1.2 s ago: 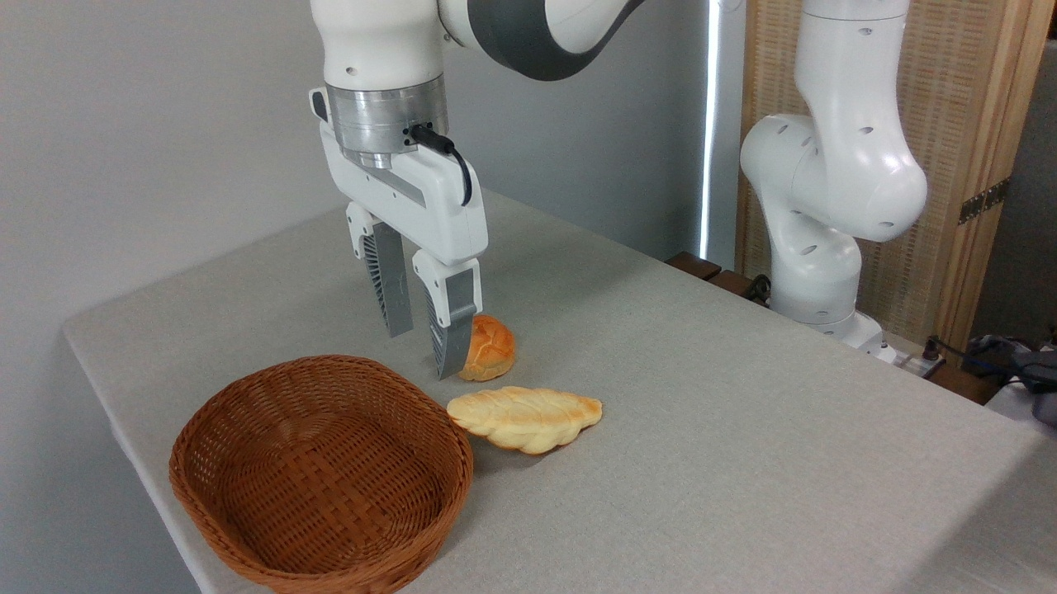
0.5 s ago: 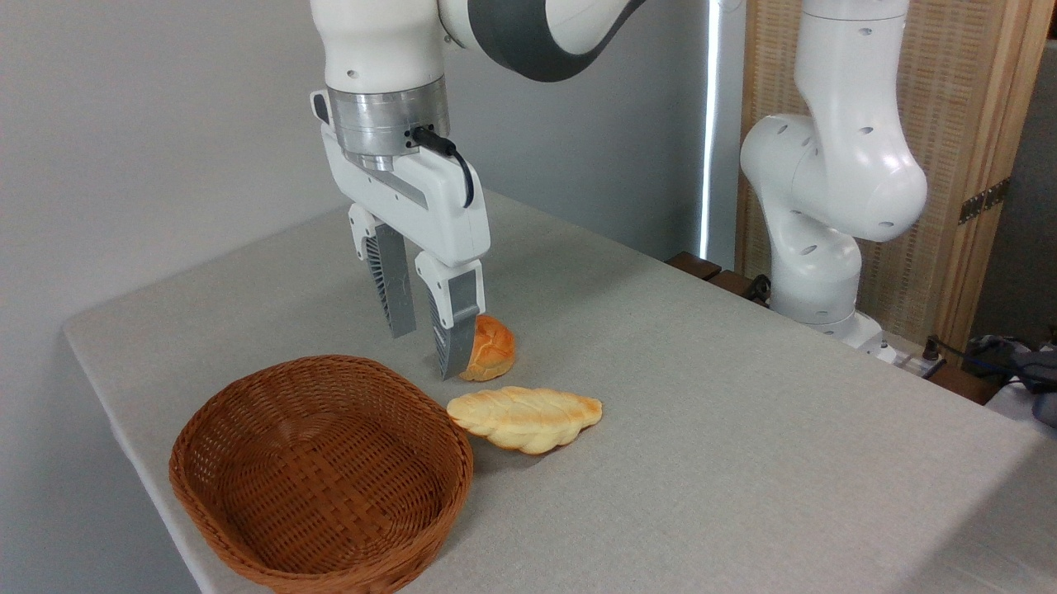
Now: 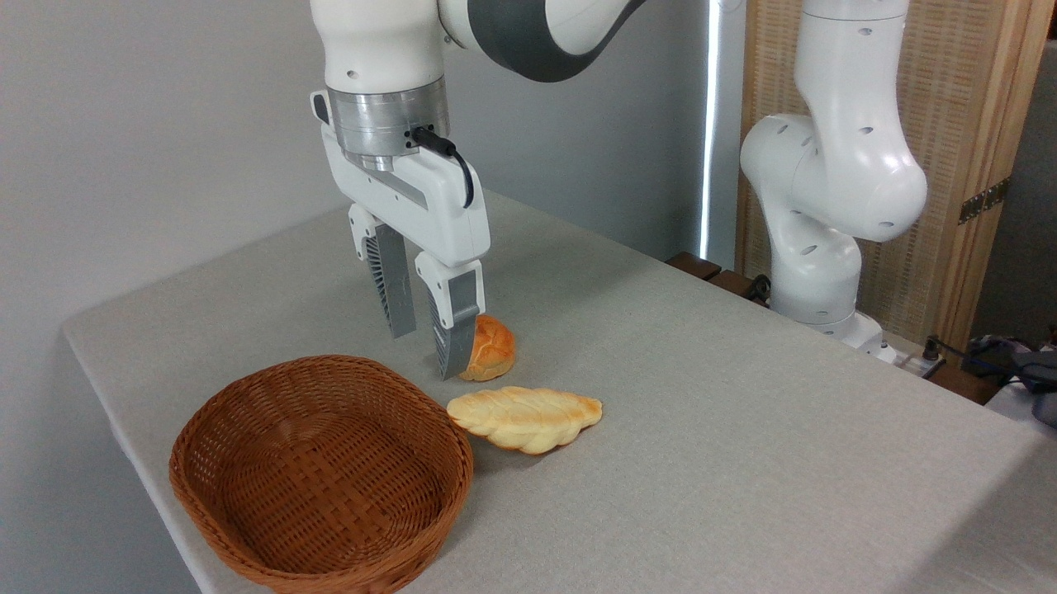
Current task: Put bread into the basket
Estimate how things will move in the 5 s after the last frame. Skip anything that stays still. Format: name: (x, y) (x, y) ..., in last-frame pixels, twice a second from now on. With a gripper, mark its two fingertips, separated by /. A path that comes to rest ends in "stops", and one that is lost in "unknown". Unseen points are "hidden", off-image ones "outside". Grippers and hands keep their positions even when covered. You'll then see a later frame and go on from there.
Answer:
robot gripper: (403, 333)/(449, 376) (403, 335)/(449, 378) (419, 332)/(464, 375) (444, 330)/(486, 373) (499, 342)/(535, 385) (496, 375)/(525, 419) (484, 386)/(512, 428) (478, 393)/(504, 434) (480, 397)/(501, 429) stops

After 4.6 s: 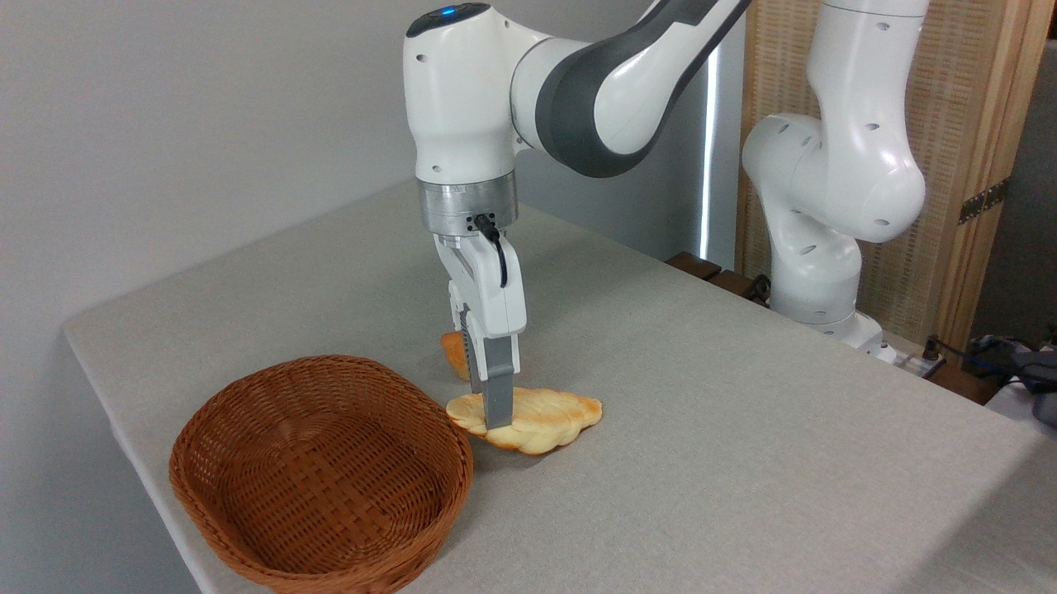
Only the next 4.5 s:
long pale twisted bread: (525, 419) (525, 419) (524, 417) (522, 410) (492, 370) (420, 340) (347, 375) (338, 423) (329, 471) (324, 500)
robot gripper: (481, 399)/(499, 426) (481, 399)/(499, 426) (481, 395)/(498, 420) (480, 386)/(497, 411) (457, 338)/(476, 363) (388, 300)/(405, 323) (319, 330)/(334, 355) (326, 336)/(351, 370) (334, 343)/(369, 385) (339, 346)/(380, 394)

